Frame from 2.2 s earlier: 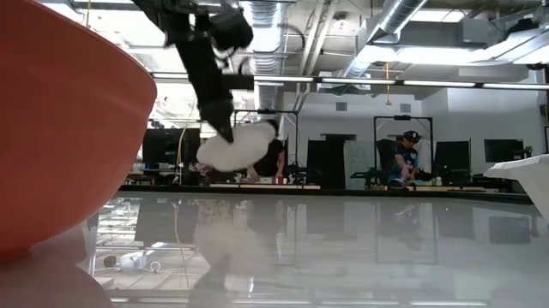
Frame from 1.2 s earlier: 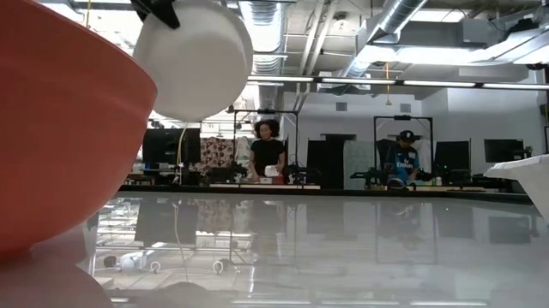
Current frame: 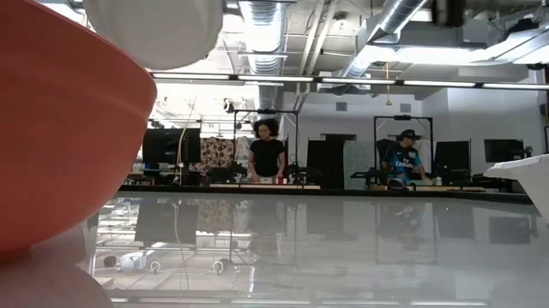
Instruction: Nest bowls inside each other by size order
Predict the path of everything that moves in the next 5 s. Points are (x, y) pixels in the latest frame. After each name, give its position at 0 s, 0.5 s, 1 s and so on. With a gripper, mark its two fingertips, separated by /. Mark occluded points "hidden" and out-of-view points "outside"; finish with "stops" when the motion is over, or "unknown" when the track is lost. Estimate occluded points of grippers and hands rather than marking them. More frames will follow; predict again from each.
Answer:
white paper bowl: (153, 9) (174, 5) (175, 9) (167, 14) (162, 17) (158, 19) (154, 18) (158, 15) (174, 19) (170, 38) (160, 32)
robot's left gripper: outside outside (141, 10)/(141, 10) (143, 22)/(143, 22) (140, 22)/(140, 22) (139, 20)/(139, 20) (135, 21)/(134, 21) (134, 19)/(115, 23) outside outside outside
robot's right gripper: outside outside/(276, 5) outside outside/(261, 29) outside/(219, 23) (210, 13)/(215, 35) (213, 30)/(213, 31) (213, 30)/(213, 31) (217, 41)/(217, 42) (219, 53)/(219, 54) (222, 64)/(222, 64)

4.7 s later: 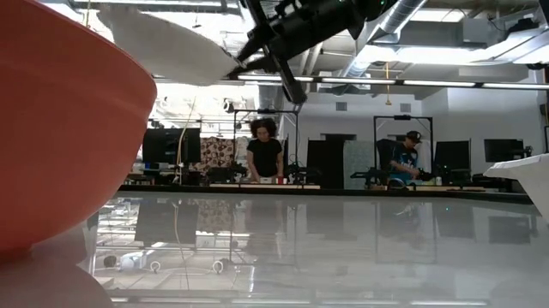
white paper bowl: (168, 46) (155, 22) (101, 14) (50, 10) hidden hidden hidden hidden hidden hidden hidden
robot's right gripper: (224, 65)/(225, 66) (214, 50)/(215, 51) (158, 16)/(158, 17) (81, 23)/(82, 24) (15, 33)/(16, 34) outside outside outside outside outside outside

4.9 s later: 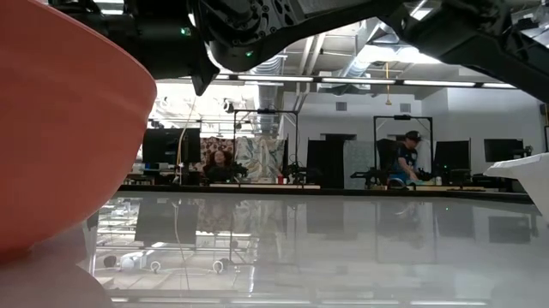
robot's left gripper: outside outside outside outside outside outside outside outside outside (35, 38)/(35, 38) outside
robot's right gripper: outside outside outside outside/(35, 26) (11, 7)/(13, 9) (62, 11)/(63, 11) outside outside outside stops

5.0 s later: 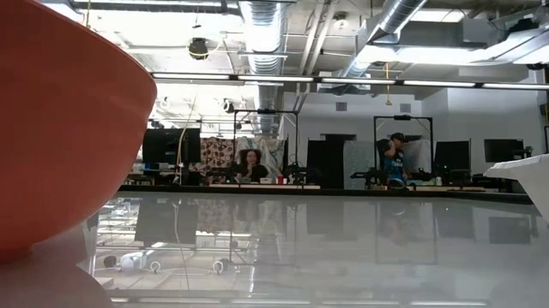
white paper bowl: (546, 185) (546, 185) (546, 185) (546, 185) (546, 185) (546, 185) (546, 185) (544, 189) (523, 177) (385, 52) hidden
robot's right gripper: outside outside outside outside (423, 30)/(423, 31) (505, 96)/(493, 113) (537, 154)/(500, 176) outside/(525, 217) (520, 186)/(520, 186) (347, 74)/(347, 74) (256, 17)/(256, 17)

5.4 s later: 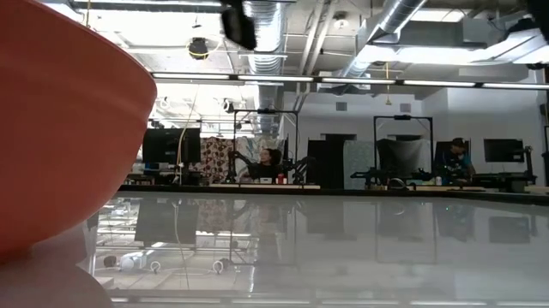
robot's left gripper: outside outside outside outside outside outside outside outside outside outside (25, 22)/(25, 22)

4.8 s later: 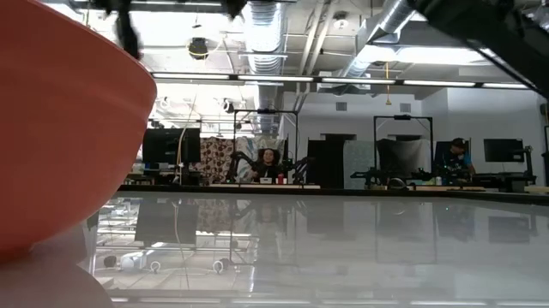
robot's left gripper: outside (43, 17)/(43, 17) outside (97, 18)/(97, 18) (64, 50)/(64, 50) (7, 87)/(7, 87) outside (38, 56)/(38, 56) (43, 68)/(42, 67) (68, 92)/(53, 85) (55, 132)/(38, 132)

